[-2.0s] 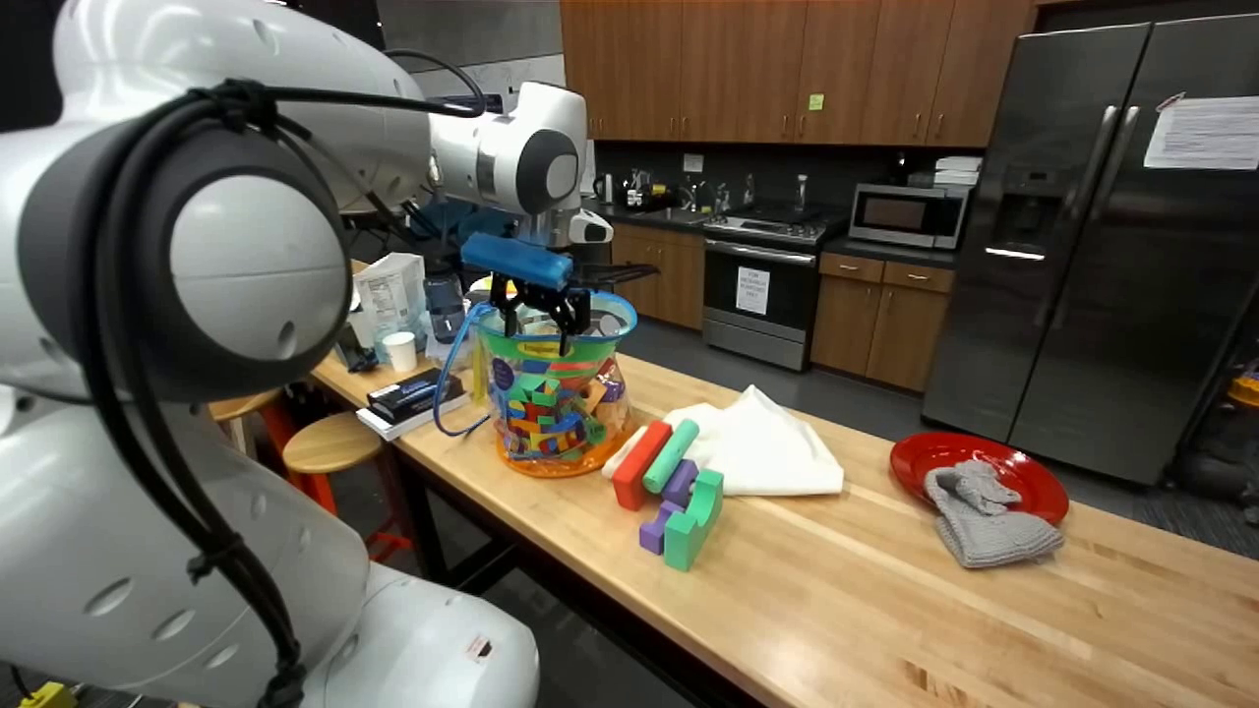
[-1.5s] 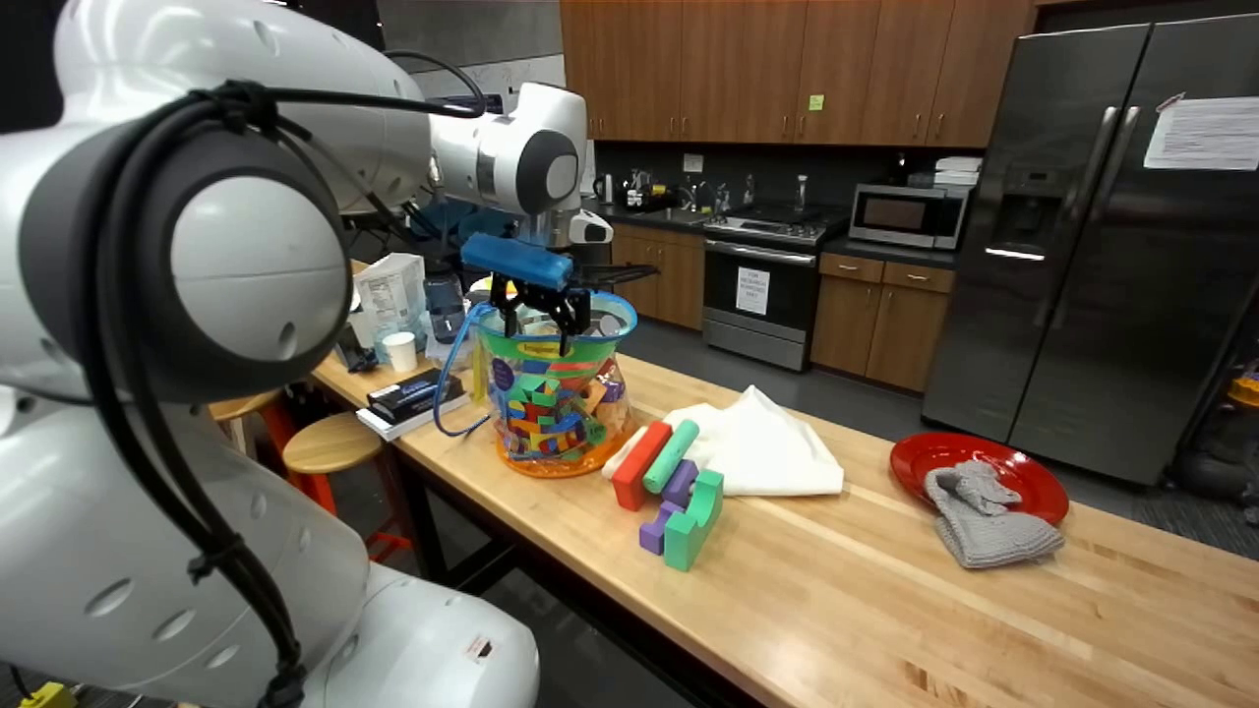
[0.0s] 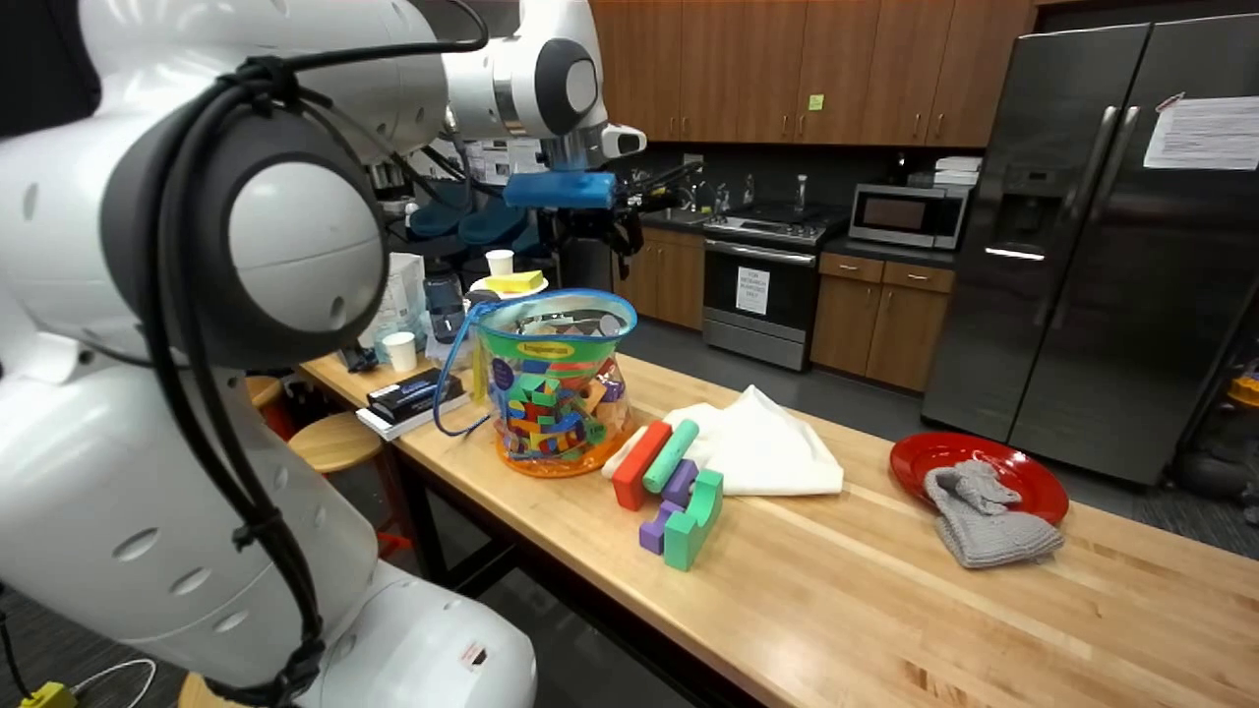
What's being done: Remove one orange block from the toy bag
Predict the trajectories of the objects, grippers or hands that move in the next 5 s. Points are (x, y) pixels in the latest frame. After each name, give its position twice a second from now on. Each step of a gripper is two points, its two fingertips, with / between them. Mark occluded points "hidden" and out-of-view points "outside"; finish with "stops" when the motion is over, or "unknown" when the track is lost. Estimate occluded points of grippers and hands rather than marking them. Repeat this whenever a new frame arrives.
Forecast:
gripper: (624, 281)/(571, 278) (619, 245)/(570, 246) (594, 254)/(548, 258) (559, 282)/(513, 285) (554, 318)/(508, 321) (554, 347)/(507, 349) (551, 348)/(505, 351) (559, 343)/(514, 347) (585, 318)/(541, 323) (571, 322)/(528, 328) (570, 337)/(528, 344)

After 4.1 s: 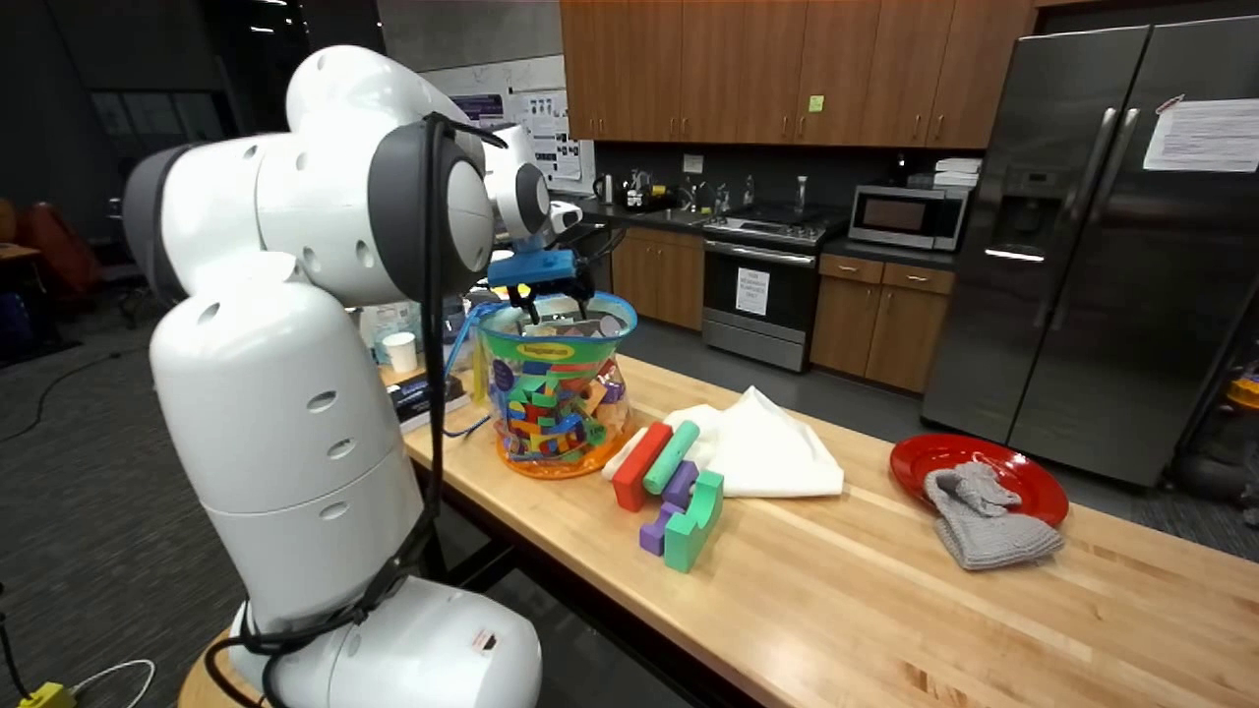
orange rectangular block: hidden hidden hidden hidden hidden hidden hidden hidden hidden (546, 369) (561, 335)
gripper: (585, 317)/(541, 323) (570, 323)/(527, 330) (570, 340)/(527, 347) (570, 363)/(527, 370) (581, 371)/(538, 380) (585, 369)/(542, 380) (579, 373)/(542, 383) (572, 375)/(547, 381) (571, 370)/(551, 375) (555, 357)/(536, 361) (561, 328)/(541, 333)

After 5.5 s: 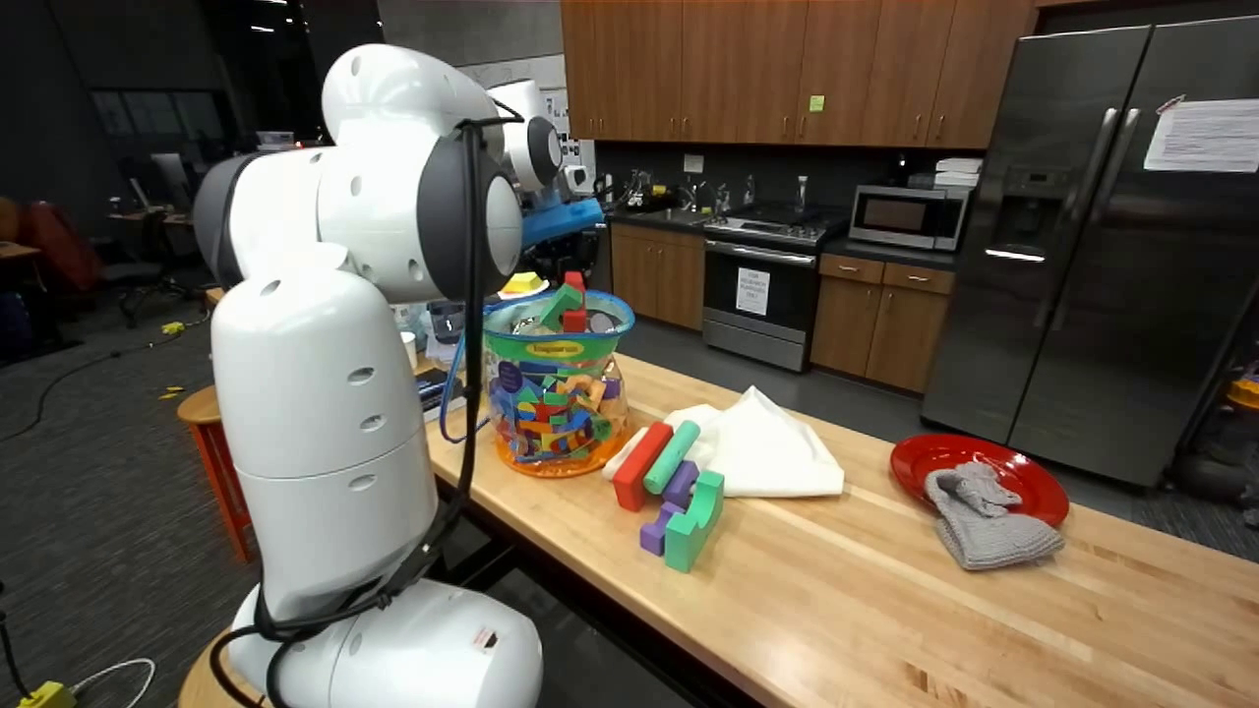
orange rectangular block: (574, 303) (592, 273) (565, 295) (584, 282) (603, 270) (616, 267) (616, 285) (623, 301) (646, 314) (669, 328) (689, 347)
green arch block: (561, 309) (575, 285) (549, 305) hidden hidden hidden hidden hidden hidden hidden hidden
gripper: (587, 288)/(567, 294) (605, 257)/(586, 264) (576, 281)/(557, 287) (557, 316)/(539, 325) (606, 282)/(594, 297) (613, 245)/(604, 263) (609, 271)/(594, 285) (637, 281)/(618, 290) (664, 300)/(643, 306) (685, 313)/(663, 319) (705, 334)/(683, 339)

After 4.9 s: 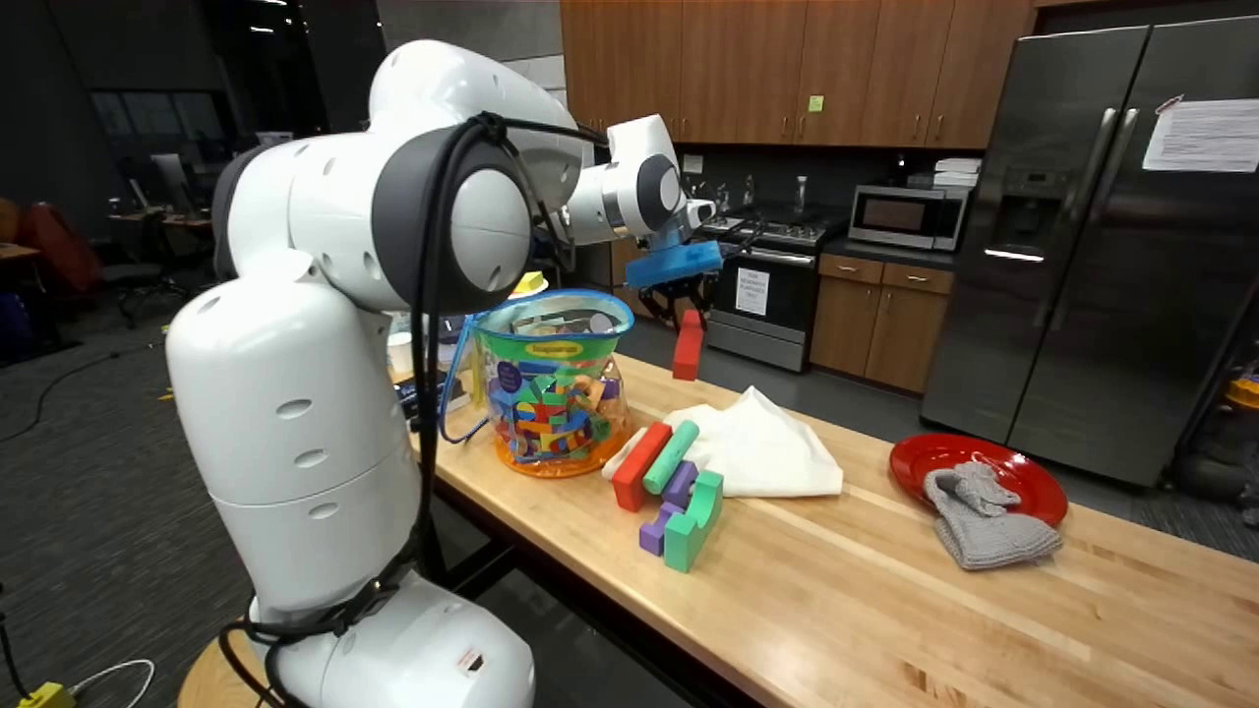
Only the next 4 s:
orange rectangular block: (689, 344) (690, 366) (683, 374) (679, 378) (675, 382) (670, 385) (666, 391) (657, 413) (639, 421)
gripper: (704, 331)/(682, 335) (705, 354)/(684, 357) (697, 362)/(677, 363) (693, 373)/(672, 373) (692, 376)/(671, 374) (691, 377)/(670, 374) (687, 375)/(667, 370) stops

